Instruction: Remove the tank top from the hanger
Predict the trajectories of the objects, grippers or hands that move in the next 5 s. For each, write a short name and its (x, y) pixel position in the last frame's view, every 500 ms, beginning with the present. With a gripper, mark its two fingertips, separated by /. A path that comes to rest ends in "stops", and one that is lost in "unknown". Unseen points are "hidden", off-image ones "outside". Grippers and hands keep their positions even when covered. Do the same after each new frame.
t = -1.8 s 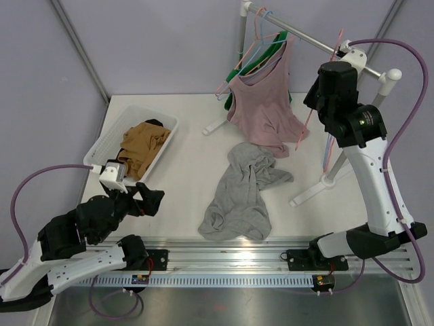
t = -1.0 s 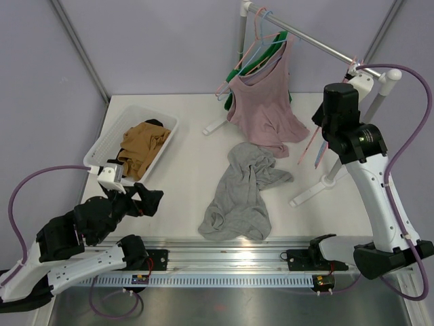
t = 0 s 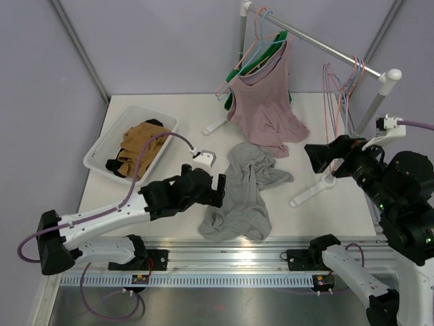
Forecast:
grey tank top: (243, 194) (243, 194) (239, 194) (236, 194) (212, 171) (144, 134) (120, 126) (132, 138) (138, 145) stops
blue hanger: (342, 112) (340, 112) (336, 111) (333, 110) (332, 109) (333, 109) (334, 108) (336, 107) stops
pink hanger: (347, 114) (343, 114) (340, 113) (336, 112) (334, 111) (335, 111) (337, 110) stops
robot's left gripper: (200, 186)/(223, 193) (233, 176)/(256, 184) (240, 186)/(256, 193) (240, 177)/(240, 177) (208, 133)/(208, 133) (114, 83)/(115, 83) (94, 75)/(95, 75) (126, 116)/(127, 116) (139, 145)/(139, 145) (125, 126)/(143, 115) (131, 137)/(155, 131)
robot's right gripper: (307, 144)/(333, 143) (295, 183)/(316, 173) (296, 193)/(317, 182) (297, 196)/(318, 184) (298, 197)/(319, 184) (296, 194)/(316, 181) (290, 189)/(310, 177) (285, 188)/(303, 177) (280, 187)/(296, 176) (275, 150)/(290, 146) (254, 98)/(272, 105)

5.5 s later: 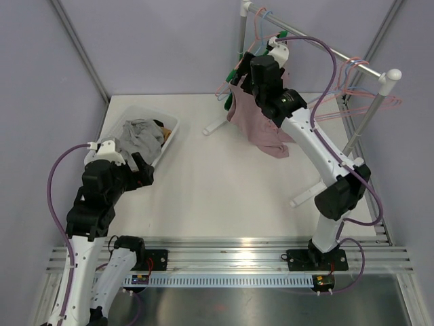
pink tank top: (267, 106) (267, 106) (268, 108) (269, 110) (274, 110) (280, 113) (279, 125) (266, 142) (256, 174) (256, 178) (255, 180)
blue hanger: (260, 58) (260, 58) (261, 62) (264, 62) (270, 58) (281, 61) (278, 85) (260, 124) (244, 163) (244, 169) (245, 169)
blue hanger: (336, 106) (336, 107) (335, 107) (335, 108) (335, 108) (334, 108) (333, 109) (333, 110) (335, 111) (340, 112) (343, 112)
pink hanger: (338, 109) (338, 109) (338, 109) (338, 110) (337, 110) (336, 110) (336, 111) (335, 112) (338, 113) (343, 114) (346, 114)
robot's left gripper: (128, 172)/(152, 167) (129, 169)/(154, 165) (131, 169)/(155, 166) (131, 169)/(155, 166) (131, 169)/(155, 166) (131, 169)/(155, 166) (132, 168)/(156, 165) (147, 161)/(168, 161) (179, 150)/(196, 152) (200, 150)/(210, 151) (200, 151)/(201, 151)
robot's right gripper: (237, 74)/(258, 82) (243, 68)/(254, 72) (254, 67)/(259, 69) (261, 67)/(261, 67) (269, 60)/(270, 61) (279, 61)/(280, 61) (274, 83)/(275, 83) (254, 130)/(255, 130) (245, 168)/(246, 168) (246, 173)/(246, 173) (247, 173)/(247, 173)

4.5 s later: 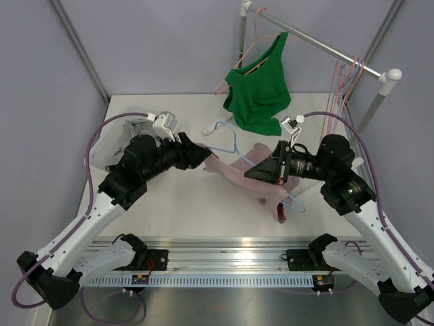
pink tank top: (256, 178) (255, 180) (237, 185) (250, 199) (247, 209) stops
blue hanger: (244, 169) (245, 169) (247, 181) (252, 151) (292, 128) (303, 112) (316, 96) (326, 109) (327, 104) (338, 109) (333, 107)
robot's left gripper: (200, 150)/(210, 151) (200, 151)/(201, 151) (169, 158)/(169, 158) (215, 192)/(215, 192) (198, 196)/(205, 199) (158, 189)/(179, 195) (156, 192)/(177, 199) (155, 192)/(176, 200) (160, 191)/(183, 198) (201, 190)/(224, 198) (228, 198)/(249, 208)
robot's right gripper: (246, 173)/(246, 173) (247, 173)/(247, 173) (254, 192)/(254, 192) (259, 171)/(259, 171) (287, 127)/(287, 126) (297, 118)/(297, 118) (318, 90)/(318, 90) (322, 110)/(323, 111) (316, 102)/(332, 115) (329, 128)/(355, 133) (306, 170)/(329, 163)

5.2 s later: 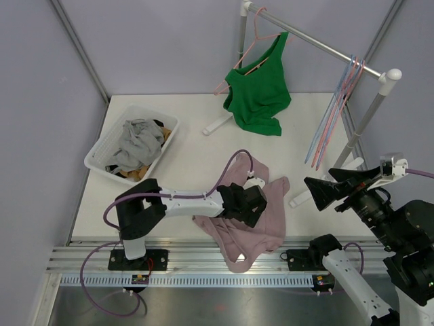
pink tank top: (245, 211) (247, 211) (221, 190) (170, 145) (127, 136) (124, 145) (128, 147) (127, 148) (125, 144) stops
robot's left gripper: (232, 207)/(251, 218) (243, 214)/(243, 214) (220, 185)/(220, 185) (159, 115)/(159, 115) (100, 90)/(100, 90) (129, 122)/(129, 122) (141, 135)/(146, 132) (138, 109)/(161, 101) (131, 148)/(157, 145) (133, 172)/(157, 169) (138, 172)/(161, 170)
robot's right gripper: (307, 176)/(330, 168) (309, 183)/(331, 172) (310, 184)/(332, 173) (310, 183)/(332, 172) (304, 180)/(325, 168) (293, 178)/(312, 167) (293, 181)/(311, 169) (291, 169)/(310, 162) (265, 120)/(282, 123) (242, 82)/(262, 90) (231, 58)/(252, 67)

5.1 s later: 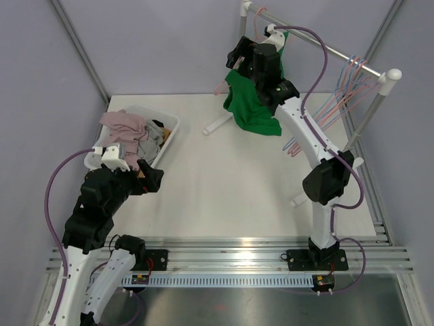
green tank top: (259, 91) (260, 92) (262, 92) (263, 91) (265, 101) (254, 133) (245, 162) (246, 171) (246, 173) (247, 178) (248, 182)
blue hanger: (327, 105) (327, 106) (328, 106) (330, 107) (332, 108) (335, 108) (336, 109) (334, 108) stops
pink hanger: (255, 54) (257, 55) (258, 56) (265, 54) (262, 72) (253, 113) (247, 152) (248, 166) (250, 168) (252, 174) (253, 179)
pink hanger: (330, 107) (331, 108) (332, 109) (334, 109) (336, 110) (339, 110) (340, 111) (338, 110) stops
blue hanger: (332, 109) (333, 110) (335, 111) (337, 111) (339, 112) (342, 112) (343, 113) (341, 112) stops
pink hanger: (334, 111) (335, 112) (337, 113) (339, 113) (343, 114) (345, 114) (345, 114) (343, 114) stops
robot's left gripper: (139, 172)/(162, 171) (142, 171)/(165, 171) (143, 172)/(166, 172) (143, 172)/(166, 172) (143, 172)/(166, 172) (149, 162)/(170, 163) (189, 141)/(207, 146) (214, 142)/(229, 148) (218, 139)/(220, 140) (205, 135)/(205, 135) (216, 144)/(228, 149)
robot's right gripper: (230, 56)/(251, 64) (242, 59)/(247, 61) (245, 60)/(245, 60) (252, 56)/(252, 56) (254, 73)/(254, 73) (245, 116)/(245, 116) (247, 167)/(247, 167) (249, 178)/(249, 178) (252, 181)/(252, 181) (254, 190)/(254, 190) (254, 189)/(254, 189)

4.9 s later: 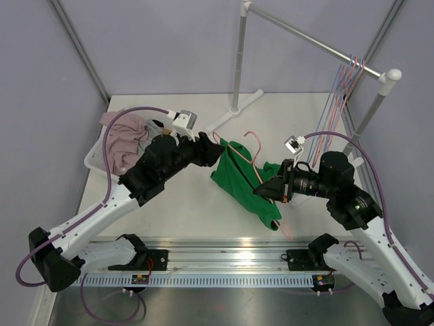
green tank top: (248, 183) (247, 180) (245, 181) (250, 192) (253, 206) (250, 212) stops
pink hanger: (254, 179) (253, 177) (253, 184) (259, 163) (264, 128) (276, 110) (295, 89) (308, 81) (313, 93) (316, 94) (319, 92)
robot's left gripper: (212, 143)/(224, 147) (226, 151)/(229, 152) (203, 146)/(203, 146) (213, 154)/(213, 154) (241, 220)/(241, 220) (189, 190)/(212, 195) (168, 192)/(193, 201) (161, 194)/(185, 204) (165, 195)/(188, 205) (188, 191)/(212, 201) (230, 198)/(251, 211)
robot's right gripper: (254, 190)/(254, 190) (253, 187)/(253, 187) (255, 197)/(255, 197) (261, 201)/(261, 201) (252, 139)/(252, 139) (274, 122)/(274, 122) (278, 92)/(278, 92) (295, 83)/(295, 83) (290, 89)/(298, 99) (302, 92)/(319, 106) (304, 158)/(324, 149)

